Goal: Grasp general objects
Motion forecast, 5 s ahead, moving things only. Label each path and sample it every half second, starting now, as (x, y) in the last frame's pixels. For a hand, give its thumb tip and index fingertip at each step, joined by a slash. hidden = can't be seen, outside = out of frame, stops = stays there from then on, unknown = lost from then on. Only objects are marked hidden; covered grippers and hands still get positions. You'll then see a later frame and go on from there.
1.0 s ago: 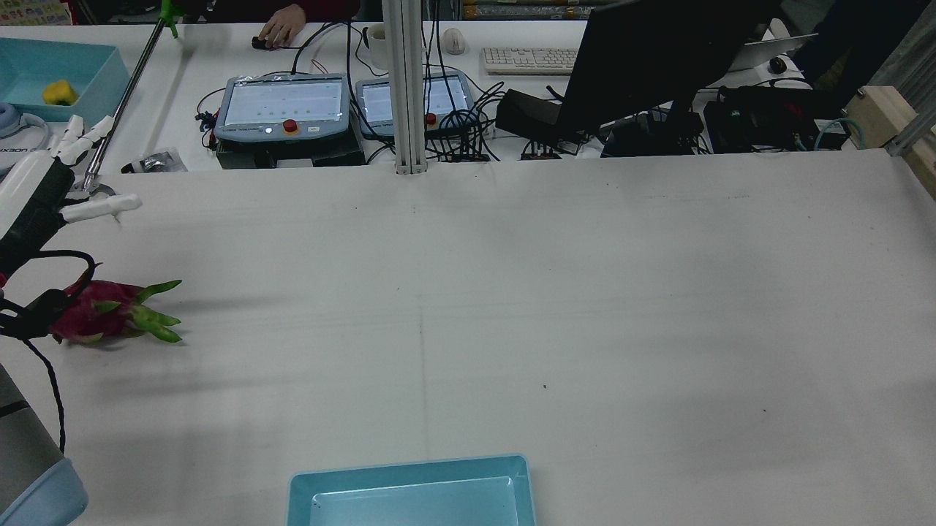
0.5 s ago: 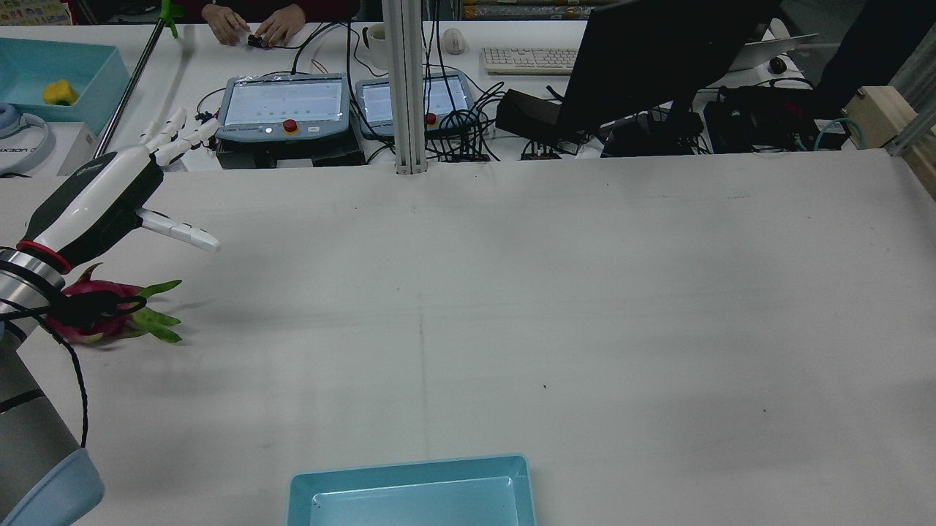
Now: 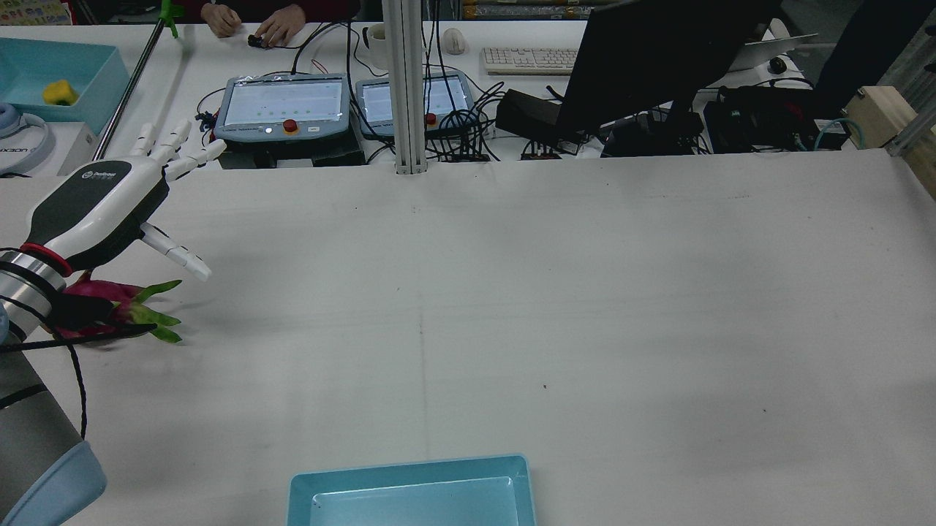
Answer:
pink dragon fruit: (108, 311) (108, 311) (108, 311) (108, 311) (110, 313) (108, 313) (108, 313) (103, 322) (94, 330) (124, 309) (126, 256)
five-fingered robot hand: (208, 275)/(224, 145) (209, 301)/(230, 182) (184, 321)/(202, 210) (154, 339)/(173, 230) (146, 349)/(164, 239) (141, 353)/(158, 247) (140, 354)/(157, 246) (149, 341)/(128, 293) (152, 328)/(118, 303) (126, 262)/(112, 248) (114, 200)/(98, 181)

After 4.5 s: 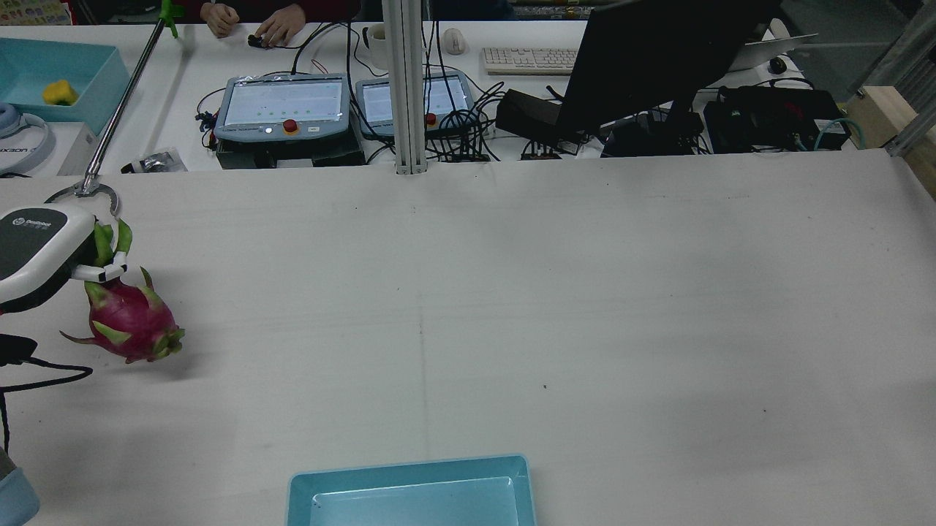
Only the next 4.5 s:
pink dragon fruit: (127, 307) (126, 251) (135, 216) (202, 274) (295, 344) (329, 357) (387, 396) (435, 435) (472, 472) (497, 497)
five-fingered robot hand: (123, 256)/(111, 243) (113, 195)/(97, 175) (120, 153)/(101, 129) (207, 205)/(198, 179) (310, 268)/(312, 235) (344, 281)/(349, 245) (405, 317)/(413, 275) (428, 371)/(465, 271) (417, 438)/(507, 237) (409, 484)/(535, 213)

